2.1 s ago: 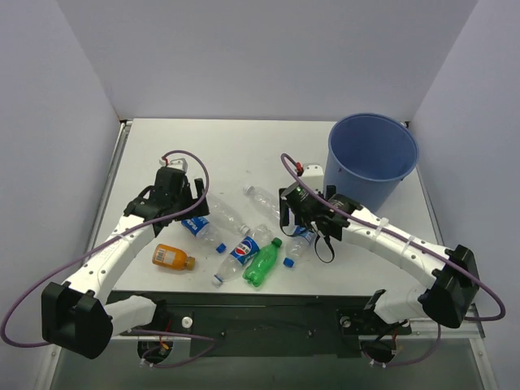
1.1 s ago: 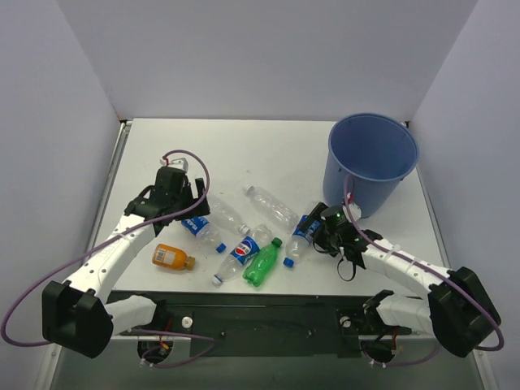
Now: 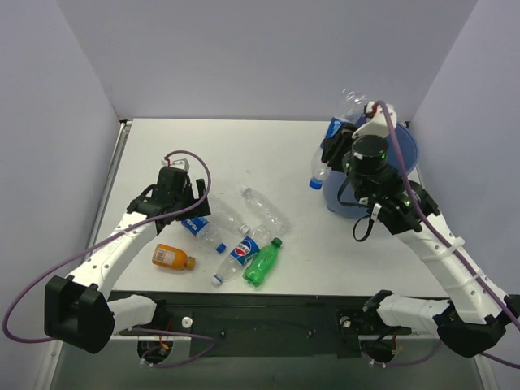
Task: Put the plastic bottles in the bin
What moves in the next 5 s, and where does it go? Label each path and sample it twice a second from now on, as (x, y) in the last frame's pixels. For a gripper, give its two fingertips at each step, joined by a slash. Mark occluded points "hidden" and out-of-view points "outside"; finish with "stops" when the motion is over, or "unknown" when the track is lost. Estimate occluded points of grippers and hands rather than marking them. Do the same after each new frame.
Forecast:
blue-label water bottle: (335, 138) (370, 143) (361, 154) (367, 163) (364, 164) stops
clear bottle with white cap: (266, 210) (266, 210) (266, 210) (266, 210) (264, 210) (264, 207) (280, 189) (368, 114) (381, 124) (374, 160) (381, 163)
robot's left gripper: (183, 213)/(210, 209) (181, 213)/(208, 208) (181, 214)/(207, 209) (177, 214)/(204, 209) (175, 214)/(202, 209) (174, 215)/(201, 209) (174, 215)/(201, 210) (174, 216)/(201, 210) (174, 216)/(202, 210) (175, 216)/(202, 210) (169, 215)/(197, 208)
robot's right gripper: (327, 141)/(335, 143) (381, 115)/(390, 119) (369, 115)/(398, 124) (287, 170)/(312, 163) (266, 210)/(287, 202) (258, 217)/(273, 212) (262, 201)/(273, 197) (352, 117)/(367, 120) (366, 123)/(392, 134) (332, 128)/(364, 133) (259, 220)/(285, 222)

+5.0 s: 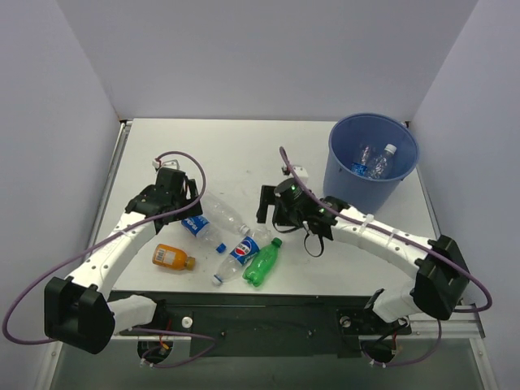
green bottle: (262, 262) (262, 262) (262, 262) (256, 267) (259, 251) (296, 190) (367, 143) (346, 161) stops
clear bottle with white cap: (224, 213) (224, 213) (224, 213) (223, 210) (219, 209) (219, 209) (219, 209) (219, 209) (219, 209) (219, 209) (272, 172)
Pepsi bottle with round logo: (242, 253) (242, 253) (242, 253) (229, 260) stops
robot's left gripper: (170, 215)/(197, 209) (169, 214)/(196, 207) (170, 213)/(198, 206) (174, 212)/(202, 206) (175, 211)/(202, 205) (173, 211)/(201, 205) (172, 211)/(199, 205) (170, 211)/(198, 204) (158, 209)/(186, 199) stops
robot's right gripper: (258, 213)/(284, 215) (258, 226)/(280, 238) (257, 238)/(279, 252) (246, 253)/(267, 265) (253, 255)/(266, 261) (296, 164)/(313, 169) (384, 120)/(404, 133) (329, 127)/(362, 133) (238, 204)/(263, 196) (212, 215)/(235, 205) (229, 210)/(240, 206)

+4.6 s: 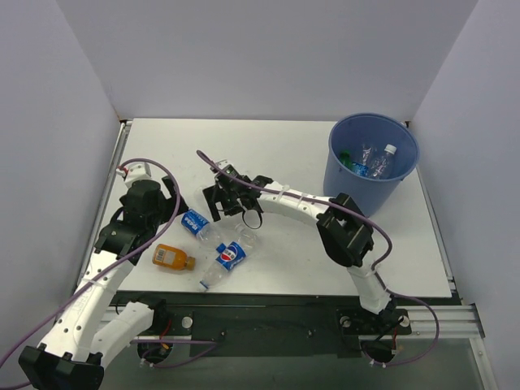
clear bottle with white cap: (219, 209) (283, 164) (346, 119) (370, 118) hidden (368, 162) (371, 162) (371, 162) hidden hidden hidden
Pepsi bottle with round logo: (229, 258) (229, 258) (229, 258) (229, 258) (229, 258) (229, 258) (229, 259) (249, 238) (301, 181) (359, 145) (373, 152)
robot's right gripper: (213, 215)/(234, 206) (237, 205)/(248, 202) (315, 123)/(332, 124) (352, 135)/(381, 142) (297, 162)/(327, 165) (249, 224)/(271, 234) (235, 236)/(254, 251) (238, 239)/(251, 249) (277, 185)/(293, 191) (387, 120)/(405, 134) (391, 116)/(420, 138)

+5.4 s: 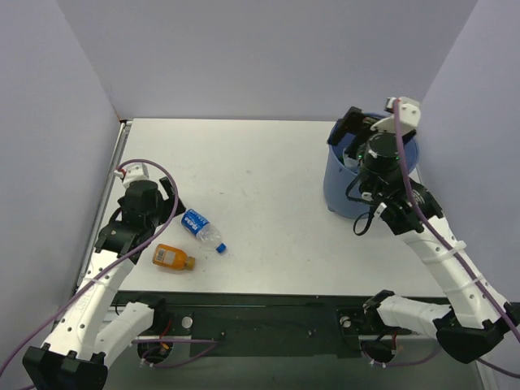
blue-label bottle with blue cap: (199, 227) (199, 227) (199, 227) (201, 223) (221, 205) (321, 119) (387, 118) (378, 145) stops
orange juice bottle: (173, 258) (173, 258) (173, 258) (173, 258) (173, 258) (173, 258) (173, 258) (173, 258) (173, 258) (179, 257) (242, 239)
robot's left gripper: (154, 212)/(180, 200) (145, 219)/(171, 203) (139, 224)/(162, 206) (139, 227)/(162, 209) (141, 231)/(164, 213) (146, 231)/(171, 216) (147, 231)/(172, 216) (149, 237)/(172, 220) (151, 259)/(171, 236) (170, 260)/(181, 247) (243, 230)/(259, 224)
robot's right gripper: (339, 121)/(372, 132) (215, 206)/(241, 196) (195, 236)/(218, 225) (201, 238)/(218, 229) (223, 222)/(235, 216) (329, 125)/(347, 127) (371, 134)/(394, 143) (378, 130)/(408, 145) (381, 132)/(409, 148) (372, 141)/(400, 154) (302, 180)/(330, 178)

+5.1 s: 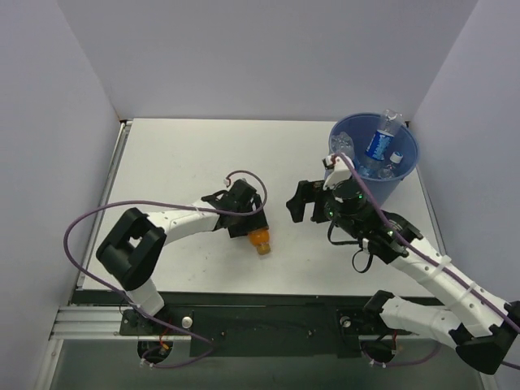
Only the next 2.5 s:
orange juice bottle: (258, 234) (261, 234) (265, 233) (271, 220) (315, 185) (370, 160)
robot's left gripper: (246, 233)/(268, 226) (224, 212)/(249, 202) (174, 220)/(196, 203) (176, 224)/(197, 207) stops
robot's right gripper: (288, 202)/(315, 197) (278, 216)/(303, 213) (251, 224)/(274, 217) (256, 222)/(270, 218) (374, 115)/(393, 122) (372, 124)/(404, 137)

